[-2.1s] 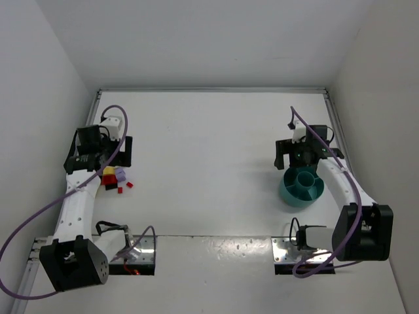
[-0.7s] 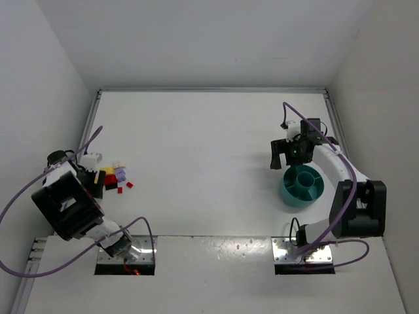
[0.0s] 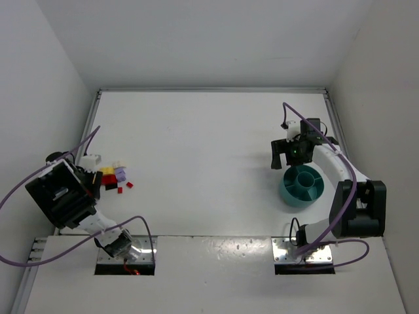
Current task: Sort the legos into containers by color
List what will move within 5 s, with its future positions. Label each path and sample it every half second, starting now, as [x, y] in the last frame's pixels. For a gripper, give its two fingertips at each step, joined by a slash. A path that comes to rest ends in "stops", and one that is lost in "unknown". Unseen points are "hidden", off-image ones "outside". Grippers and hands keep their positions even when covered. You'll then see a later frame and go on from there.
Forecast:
long yellow lego plate: [98, 184] [98, 184] [123, 174] [154, 160] [185, 146] [204, 148] [211, 149] [212, 148] [266, 146] [307, 158] [313, 173]
robot's left gripper: [86, 195]/[100, 197] [89, 195]/[95, 196] [80, 164]/[88, 167] [130, 150]/[135, 157] [179, 152]/[183, 158] [195, 153]/[199, 159] [201, 153]/[205, 159] [194, 147]/[204, 162] [162, 139]/[180, 156] [143, 149]/[164, 161] [139, 152]/[160, 161]
robot's right gripper: [272, 167]/[292, 163] [271, 167]/[291, 163] [269, 148]/[288, 143] [252, 122]/[264, 121] [236, 124]/[244, 124] [223, 132]/[230, 132] [210, 144]/[215, 144] [212, 143]/[213, 143] [260, 132]/[262, 131] [314, 157]/[316, 156] [312, 168]/[315, 167]

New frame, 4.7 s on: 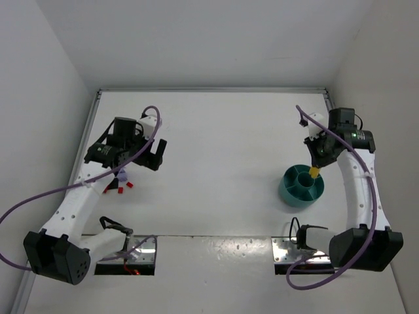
long yellow lego plate: [315, 170] [312, 175] [306, 179] stops
yellow lego brick: hidden hidden [107, 171] [107, 171] [107, 171] [107, 171] [107, 171] [108, 171] [114, 167] [141, 138] [187, 137]
robot's left gripper: [140, 151]/[161, 161] [138, 152]/[160, 161] [118, 157]/[139, 161] [100, 161]/[116, 162] [93, 156]/[107, 161] [94, 165]/[105, 170] [96, 169]/[106, 175] [100, 169]/[110, 176] [108, 169]/[113, 173] [125, 135]/[130, 140] [198, 142]/[201, 149]
robot's right gripper: [315, 163]/[317, 162] [311, 169]/[314, 168] [301, 168]/[317, 162] [293, 164]/[308, 158] [291, 166]/[306, 161] [289, 164]/[303, 160] [288, 164]/[303, 160] [288, 164]/[302, 161] [286, 166]/[301, 163] [266, 142]/[276, 141] [245, 135]/[251, 136]

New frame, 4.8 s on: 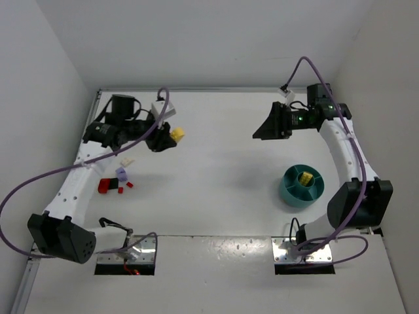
yellow lego brick: [176, 135] [204, 140] [218, 143] [219, 143] [230, 141] [271, 155] [304, 173] [306, 178] [305, 181] hidden hidden
robot's left gripper: [173, 137]/[176, 144] [210, 144]/[213, 150] [214, 144]/[217, 151] [214, 144]/[217, 151] [208, 140]/[217, 154] [175, 133]/[187, 145] [162, 133]/[175, 144] [163, 135]/[176, 145] [160, 134]/[173, 143] [113, 150]/[130, 151] [94, 175]/[109, 175]
robot's right gripper: [253, 136]/[261, 138] [231, 141]/[238, 142] [219, 144]/[225, 145] [216, 144]/[219, 146] [225, 143]/[227, 143] [290, 160]/[293, 159] [305, 177]/[308, 175] [307, 180]/[309, 178] [305, 177]/[315, 170] [297, 159]/[307, 154] [285, 159]/[297, 155]

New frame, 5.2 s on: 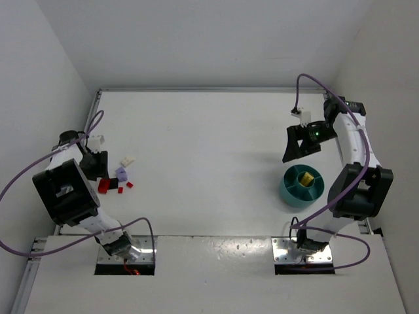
large red lego brick: [104, 185] [103, 186] [107, 175] [112, 145] [130, 134] [147, 135] [148, 132] [148, 136] [150, 138] [197, 135] [271, 164]
robot's left gripper: [97, 179]/[108, 178] [101, 182]/[110, 181] [107, 176]/[114, 176] [105, 131]/[111, 129] [134, 132]/[137, 126] [145, 136]/[146, 128] [146, 133]/[146, 125] [148, 137]/[148, 129] [149, 141]/[149, 133] [130, 139]/[138, 121] [112, 123]/[132, 118]
robot's right gripper: [284, 161]/[296, 157] [283, 162]/[295, 159] [267, 167]/[277, 165] [247, 149]/[257, 141] [198, 143]/[208, 133] [154, 133]/[168, 124] [148, 142]/[162, 137] [145, 144]/[154, 141] [148, 142]/[153, 140] [196, 139]/[200, 135] [275, 169]/[279, 165]

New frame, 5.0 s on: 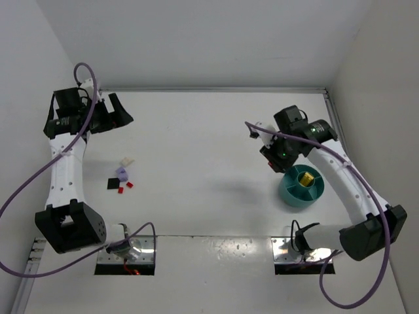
large red lego brick: [273, 165] [299, 185] [299, 191] [299, 195] stops
robot's left gripper: [112, 123]/[132, 118] [120, 135]/[139, 132] [121, 138]/[139, 134] [118, 138]/[138, 135] [117, 145]/[130, 149] [119, 178]/[121, 186] [134, 174]/[131, 184] [138, 179]/[134, 188] [136, 181]/[132, 189] [128, 179]/[125, 187] [129, 178]/[125, 188]
robot's right gripper: [275, 169]/[279, 165] [304, 189]/[307, 183] [306, 196]/[308, 191] [306, 197]/[311, 184] [285, 143]/[293, 133] [255, 147]/[261, 142] [252, 154]/[258, 150] [251, 154]/[257, 150] [251, 154]/[257, 151] [251, 155]/[256, 151] [251, 157]/[257, 154]

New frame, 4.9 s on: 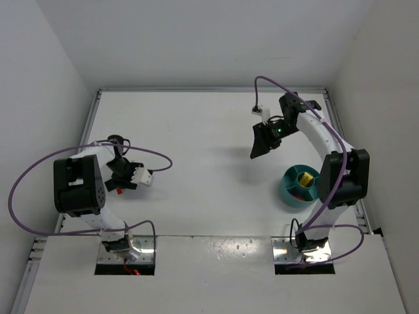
small red lego: hidden hidden [229, 154] [258, 168] [295, 186] [299, 189] [300, 193] [301, 197] stops
robot's left gripper: [129, 177]/[124, 189] [134, 181]/[132, 186] [191, 152]/[191, 157] [258, 168]/[260, 172] [295, 187]/[296, 190] [296, 194]/[299, 197] [300, 189]/[303, 192] [297, 185]/[302, 191] [251, 163]/[257, 167] [156, 137]/[165, 138] [108, 178]/[114, 179]
robot's right gripper: [251, 157]/[257, 154] [251, 158]/[257, 155] [268, 135]/[278, 132] [333, 118]/[352, 124] [340, 120]/[357, 129] [329, 118]/[344, 126] [325, 121]/[340, 129] [324, 122]/[339, 130] [313, 121]/[327, 127] [241, 137]/[253, 135] [218, 145]/[228, 140]

